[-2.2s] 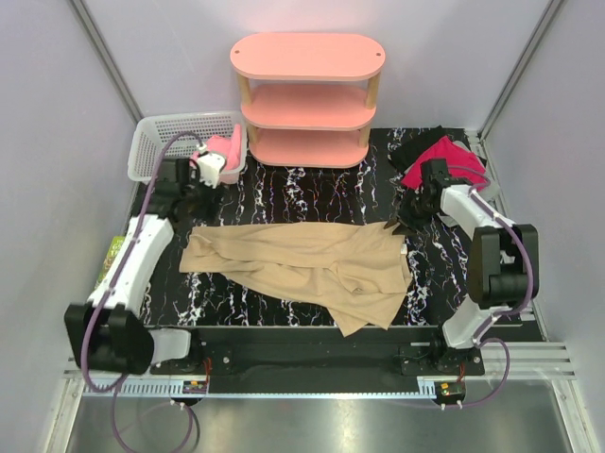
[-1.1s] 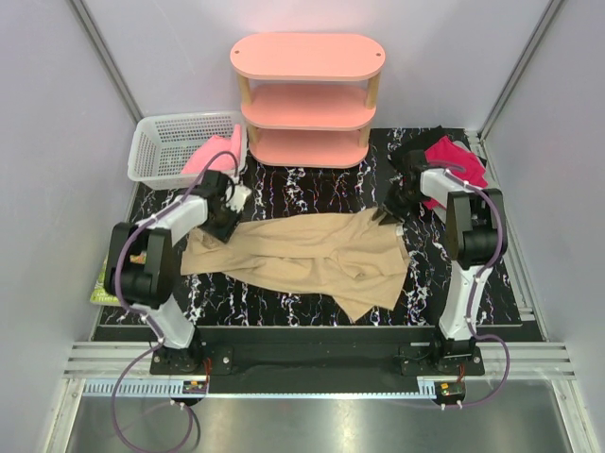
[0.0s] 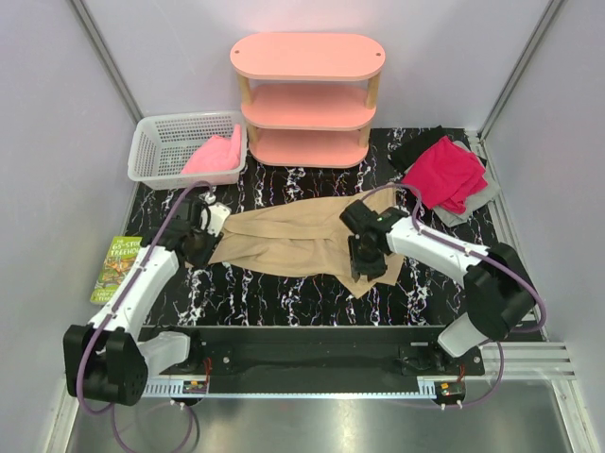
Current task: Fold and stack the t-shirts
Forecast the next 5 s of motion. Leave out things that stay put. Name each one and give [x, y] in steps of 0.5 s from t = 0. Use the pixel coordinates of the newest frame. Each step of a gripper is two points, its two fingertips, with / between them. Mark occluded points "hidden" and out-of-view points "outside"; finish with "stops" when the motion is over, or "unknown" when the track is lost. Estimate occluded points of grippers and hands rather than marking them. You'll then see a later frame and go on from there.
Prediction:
tan t-shirt: [316, 238] [316, 238] [316, 238] [316, 238] [317, 243] [326, 253] stops
robot's left gripper: [194, 254]/[205, 260] [187, 260]/[197, 265] [188, 260]/[199, 265] [194, 260]/[204, 265] [193, 247]/[201, 251] [195, 245]/[204, 250] [223, 253]/[231, 260] [249, 262]/[255, 270] [258, 268]/[262, 274] stops
robot's right gripper: [356, 278]/[368, 278] [357, 289]/[368, 288] [355, 295]/[365, 294] [359, 297]/[359, 297] [377, 311]/[377, 311] [392, 315]/[393, 315] [343, 284]/[363, 286] [311, 218]/[325, 220] [309, 223]/[322, 226] [308, 219]/[320, 224] [308, 217]/[320, 222]

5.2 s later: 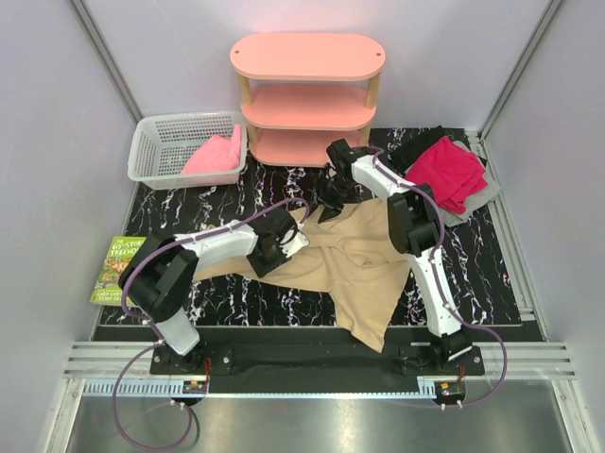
tan t-shirt: [330, 256] [330, 258] [329, 260] [327, 261] [327, 261] [327, 261] [327, 261] [327, 261] [325, 261] [316, 258] [308, 255]
robot's left gripper: [260, 270]/[263, 276] [273, 298]/[274, 305] [270, 312]/[270, 319] [212, 245]/[216, 248] [207, 248]/[213, 251] [212, 248]/[223, 257] [216, 253]/[226, 261] [216, 257]/[216, 257] [208, 234]/[208, 234] [201, 226]/[201, 226] [195, 185]/[195, 185]

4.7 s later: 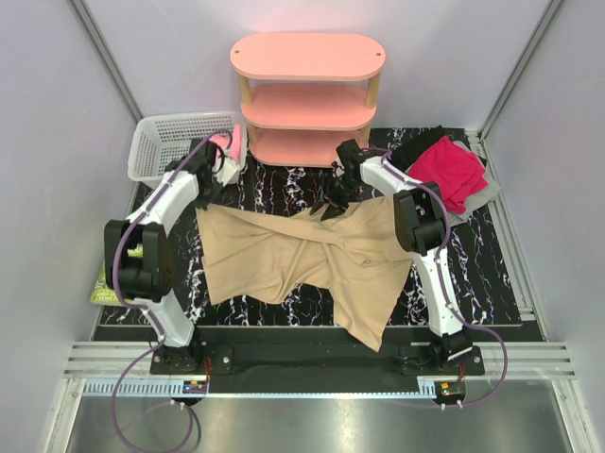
robot's left gripper: [197, 205]/[197, 205] [194, 184]/[194, 184] [190, 216]/[190, 216] [185, 218]/[185, 218] [184, 248]/[195, 261] [212, 234]/[219, 239] [215, 239]/[221, 244] [209, 223]/[215, 227] [191, 204]/[199, 210] [197, 227]/[204, 232] [171, 200]/[180, 202]
robot's right gripper: [312, 214]/[323, 220] [313, 215]/[323, 220] [313, 215]/[323, 220] [313, 215]/[323, 220] [313, 215]/[323, 220] [313, 215]/[323, 220] [313, 214]/[323, 220] [326, 205]/[335, 212] [329, 196]/[346, 201] [277, 291]/[291, 277] [256, 274]/[267, 261]

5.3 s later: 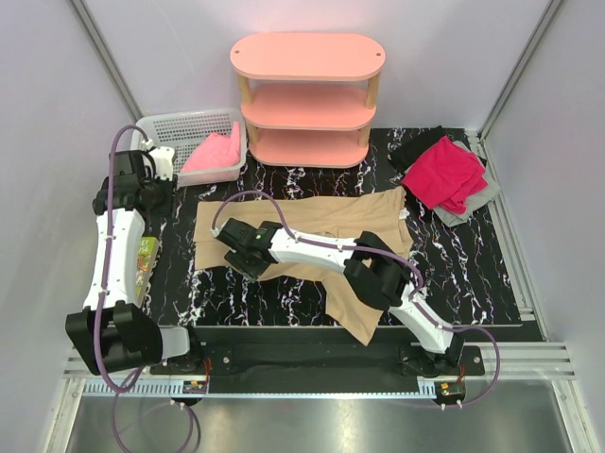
tan t-shirt: [316, 248] [320, 256] [322, 260] [323, 261] [323, 261] [321, 259] stops
robot's left gripper: [165, 206]/[174, 208] [151, 203]/[161, 204] [213, 218]/[219, 221] [225, 253]/[229, 255] [220, 266]/[225, 268] [216, 256]/[220, 258] [214, 248]/[218, 250] [213, 249]/[217, 250] [212, 246]/[215, 247] stops
robot's right gripper: [253, 276]/[264, 264] [283, 295]/[294, 285] [281, 292]/[293, 281] [288, 298]/[300, 287] [287, 298]/[299, 287] [280, 302]/[292, 291] [277, 303]/[287, 292] [285, 294]/[285, 294] [301, 302]/[301, 302] [282, 304]/[297, 289] [240, 301]/[244, 297]

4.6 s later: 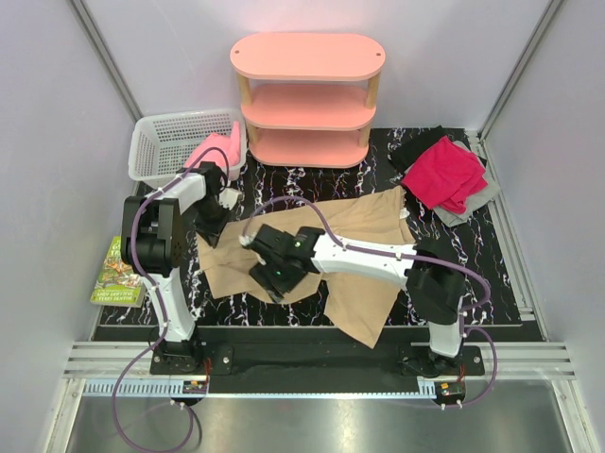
robot's right gripper: [275, 300]/[289, 286] [240, 303]/[244, 298] [227, 306]/[232, 299] [231, 294]/[237, 287] [234, 288]/[240, 280] [245, 281]/[251, 271] [247, 278]/[247, 278] [237, 311]/[241, 304] [249, 306]/[254, 299] [252, 306]/[256, 301] [246, 305]/[250, 301]

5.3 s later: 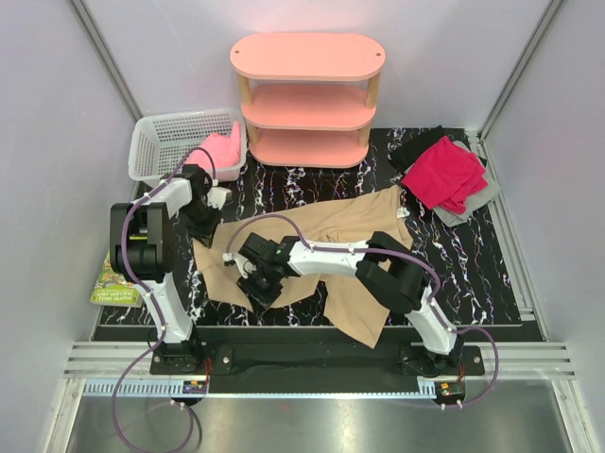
tan t-shirt: [315, 259] [313, 260] [313, 259] [312, 258] [312, 258] [311, 258] [302, 257] [313, 249] [318, 255] stops
robot's left gripper: [208, 245]/[211, 246] [207, 245]/[210, 246] [208, 245]/[211, 246] [204, 227]/[207, 228] [221, 239]/[225, 241] [221, 268]/[224, 269] [199, 257]/[202, 258] [210, 238]/[212, 240] [209, 253]/[211, 255] [201, 258]/[205, 260] [202, 270]/[206, 273]
robot's right gripper: [258, 316]/[261, 313] [258, 314]/[261, 310] [243, 315]/[248, 308] [241, 314]/[248, 303] [298, 215]/[315, 210] [348, 226]/[361, 232] [360, 228]/[373, 235] [371, 218]/[383, 227] [378, 230]/[394, 240] [366, 233]/[387, 244] [368, 308]/[390, 321]

